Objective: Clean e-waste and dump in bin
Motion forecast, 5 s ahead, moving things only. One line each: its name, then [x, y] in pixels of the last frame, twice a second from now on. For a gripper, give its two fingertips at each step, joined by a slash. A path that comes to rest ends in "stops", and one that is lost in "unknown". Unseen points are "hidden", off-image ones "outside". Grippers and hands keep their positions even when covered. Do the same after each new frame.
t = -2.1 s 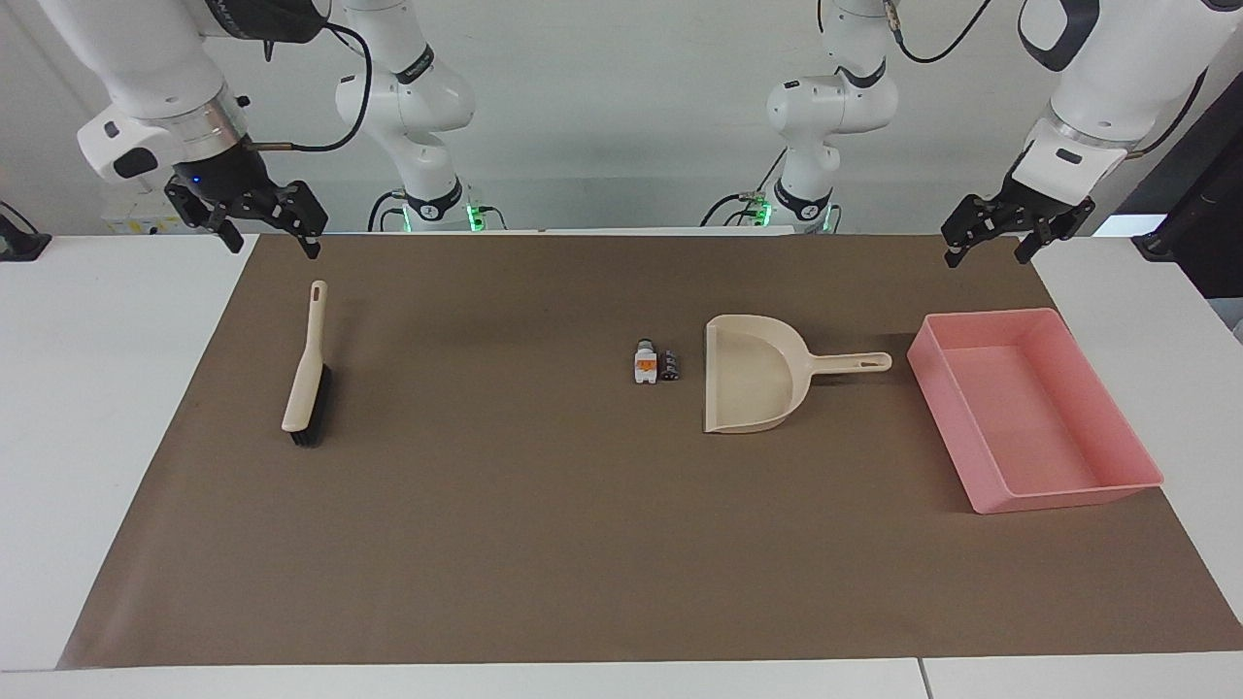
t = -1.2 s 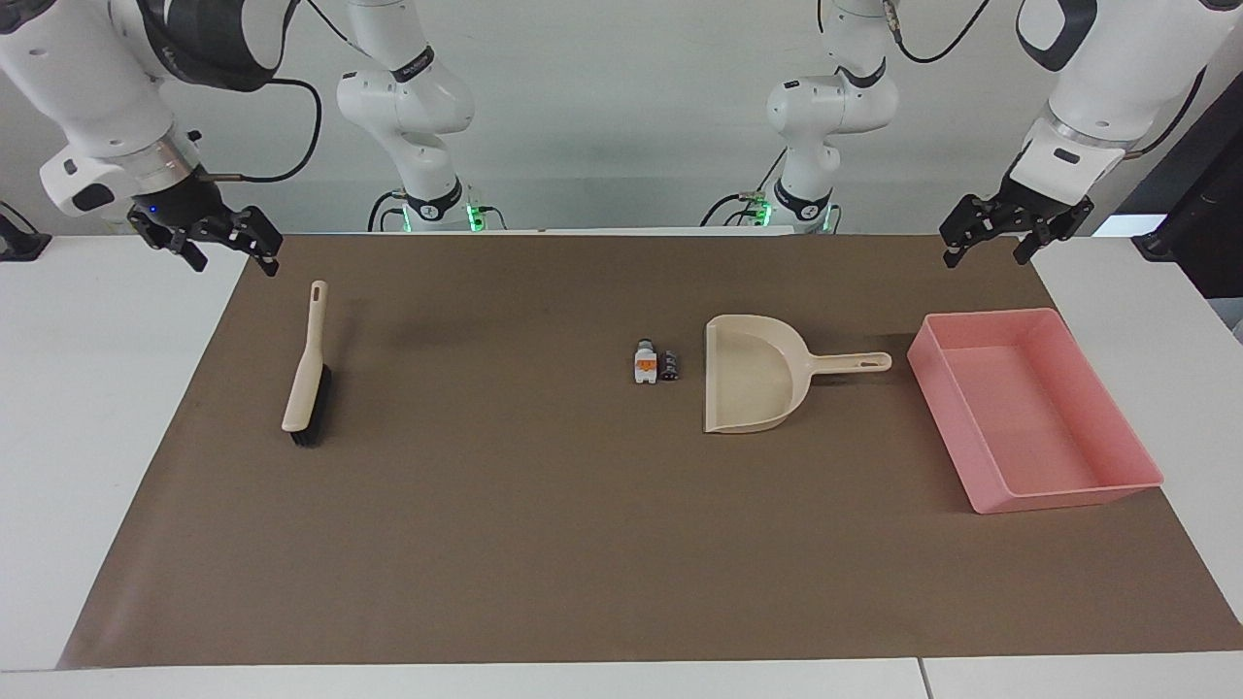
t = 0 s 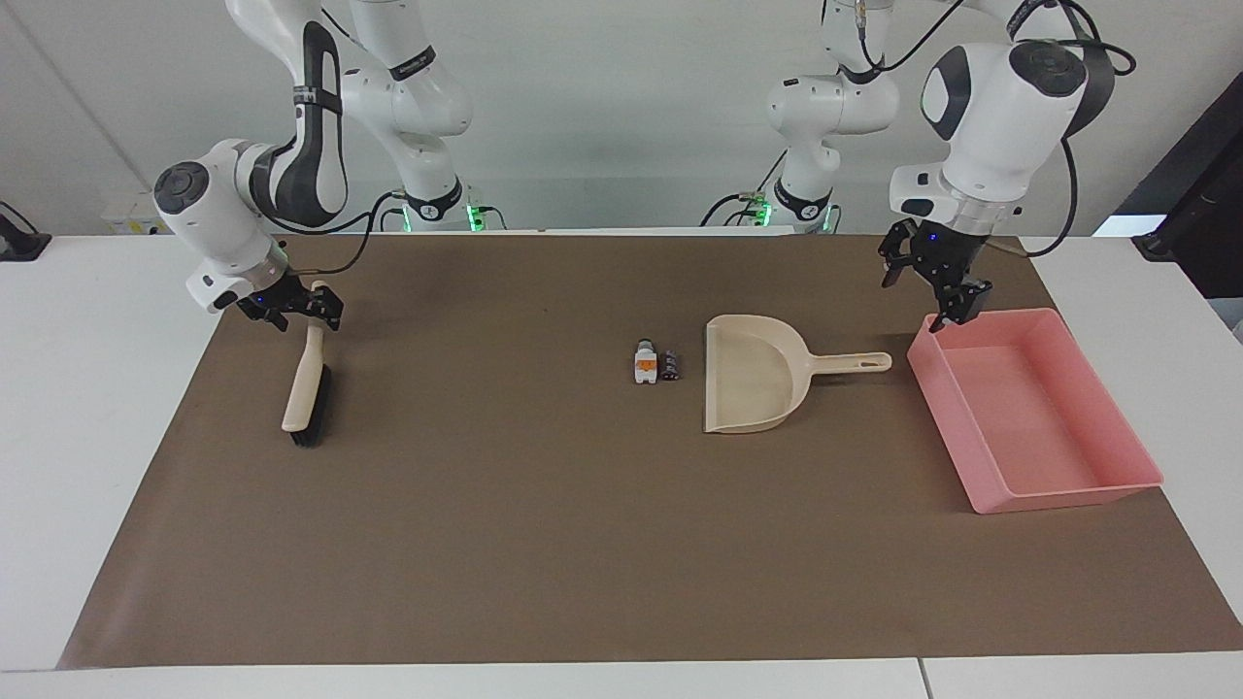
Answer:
beige hand brush: [307, 375] [307, 375] [306, 375] [323, 372] [396, 359] [505, 331] [578, 329] [639, 331] [700, 331] [701, 316] [569, 318]
beige dustpan: [765, 371] [765, 371] [765, 371] [765, 371] [765, 373] [767, 370] [758, 364] [753, 361] stops
white, orange and green switch: [645, 363] [645, 363] [645, 363] [645, 363] [645, 363] [645, 363] [645, 363] [664, 361] [727, 355] [741, 353] [731, 349]
small black electronic component: [670, 365] [670, 365] [670, 365] [670, 365] [670, 365] [670, 365] [670, 365] [688, 363] [751, 355] [773, 353] [764, 351]
robot's left gripper: [894, 285]/[940, 325] [857, 309]/[883, 352] [825, 330]/[843, 371] [822, 339]/[838, 379] [823, 354]/[829, 371] [831, 353]/[835, 368] [816, 351]/[818, 366] stops
robot's right gripper: [284, 327]/[333, 327] [294, 330]/[337, 329] [305, 332]/[331, 332] [310, 327]/[324, 327] [391, 308]/[406, 308] [509, 277]/[524, 279] [569, 282]/[583, 282] [621, 293]/[634, 292] [698, 283]/[711, 281] [697, 272]/[710, 269] [577, 256]/[592, 255]

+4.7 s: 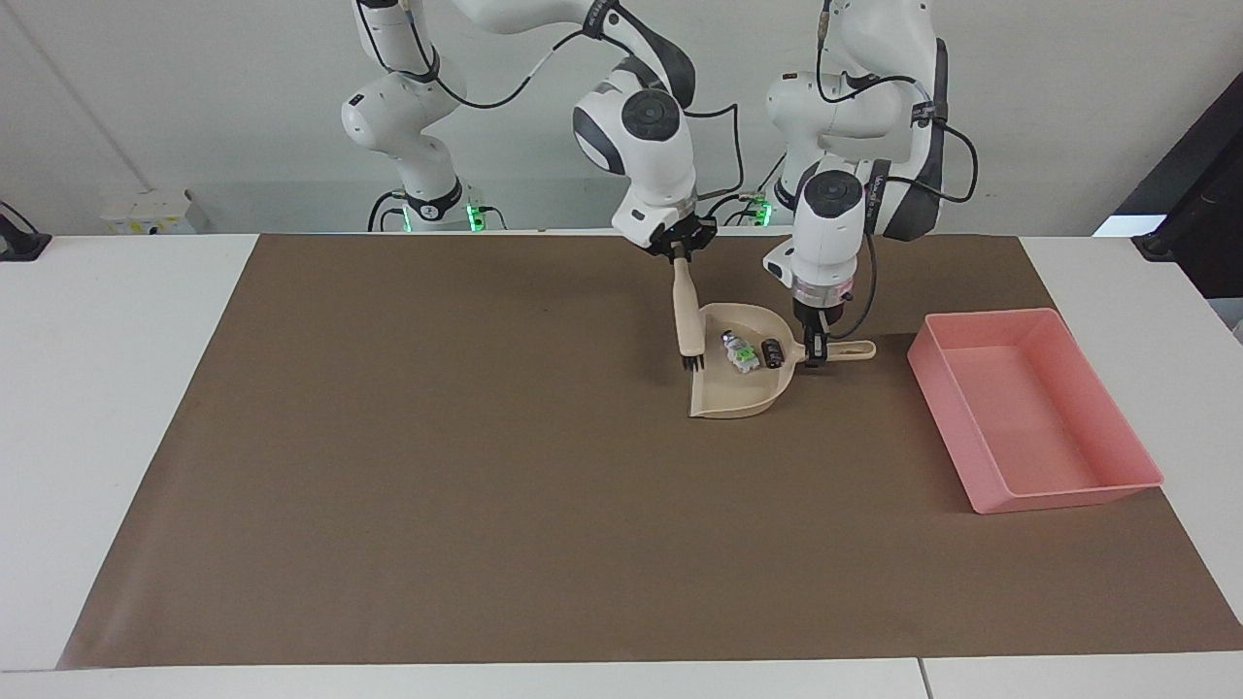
beige hand brush: [688, 307] [497, 326] [350, 368] [323, 379] [302, 386] stops
beige dustpan: [752, 359] [742, 355] [794, 355] [894, 351] [994, 347] [1068, 344] [1118, 341] [1160, 333] [1179, 322] [1188, 316] [1128, 317]
white, orange and green switch: [740, 351] [728, 347] [778, 345] [878, 341] [977, 337] [1053, 333] [1047, 348] [982, 370] [954, 374] stops
small black electronic component: [773, 353] [761, 350] [809, 351] [908, 341] [1007, 331] [1086, 324] [1086, 340] [1023, 372] [992, 366] [992, 351] [992, 351]
robot's left gripper: [812, 350]/[813, 364] [800, 348]/[802, 363] [853, 353]/[857, 369] [944, 336]/[953, 354] [1061, 313]/[1077, 329] [1157, 302]/[1173, 316] [1202, 300]/[1214, 316] outside outside outside [1229, 247]/outside
robot's right gripper: [672, 261]/[686, 259] [497, 269]/[513, 269] [346, 311]/[363, 310] [315, 335]/[330, 335] [305, 339]/[319, 338] [305, 340]/[320, 339] [270, 343]/[319, 342] [222, 317]/[287, 323] [195, 253]/[262, 267] [237, 266]/[306, 276] [235, 266]/[304, 276]

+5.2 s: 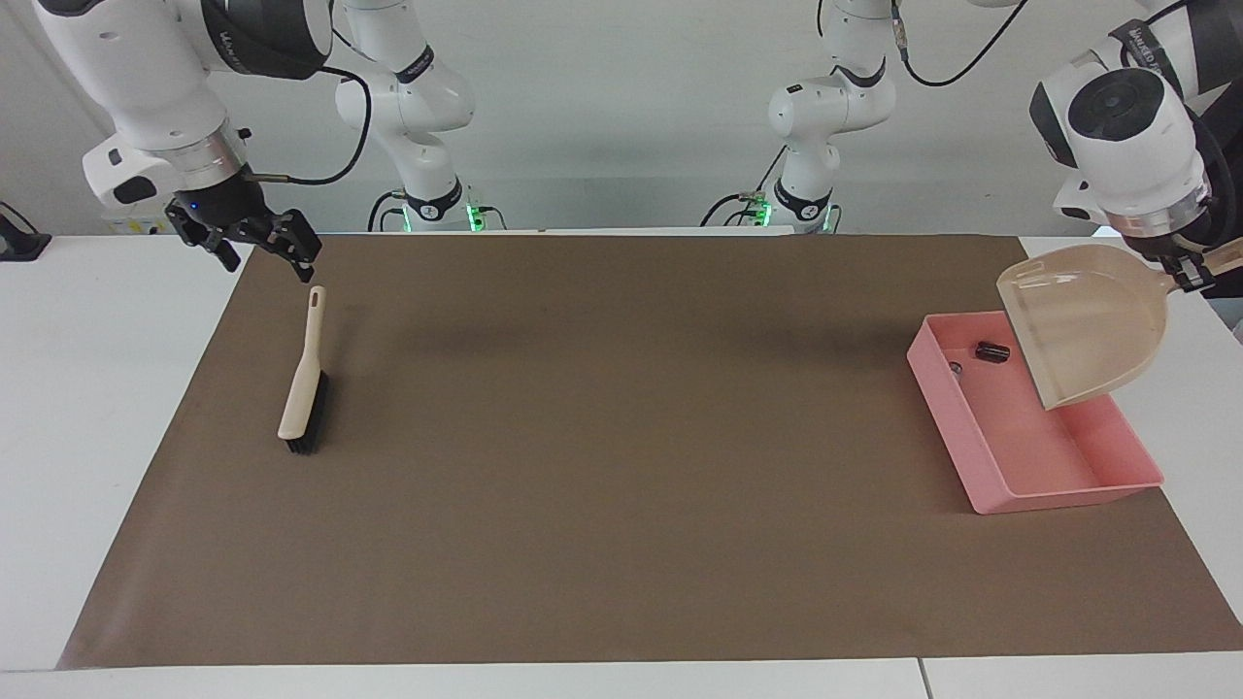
beige dustpan: [1093, 318] [987, 335] [872, 363] [796, 380] [759, 384] stops
robot's left gripper: [1188, 264]/[1200, 282] [1075, 311]/[1082, 329] [950, 355]/[952, 372] [867, 375]/[867, 391] [819, 381]/[818, 396] [818, 377]/[822, 392] [816, 361]/[826, 398] [876, 358]/[906, 402] [898, 351]/[951, 381] [881, 314]/[942, 328] [903, 294]/[967, 304]

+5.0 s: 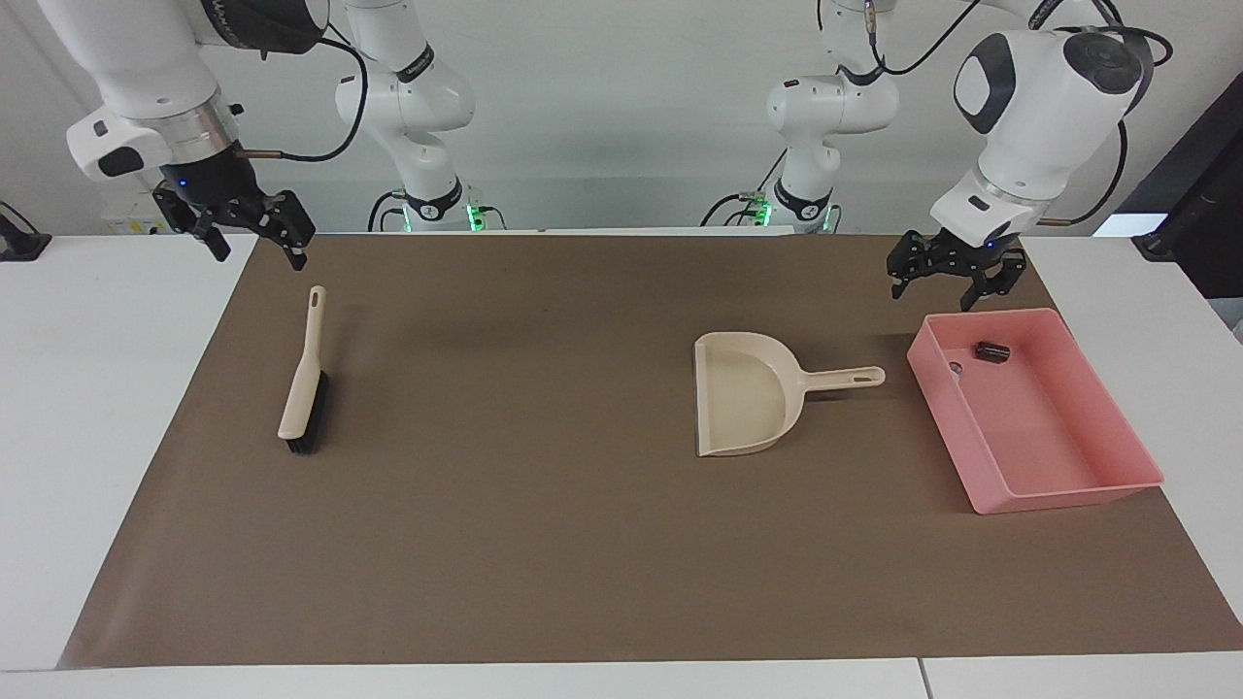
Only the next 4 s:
robot's left gripper: [902, 293]/[966, 303] [933, 275]/[996, 278] [949, 240]/[1013, 242] [963, 240]/[1030, 241] [959, 241]/[1025, 243] [965, 241]/[1031, 242] [962, 241]/[1028, 242] stops

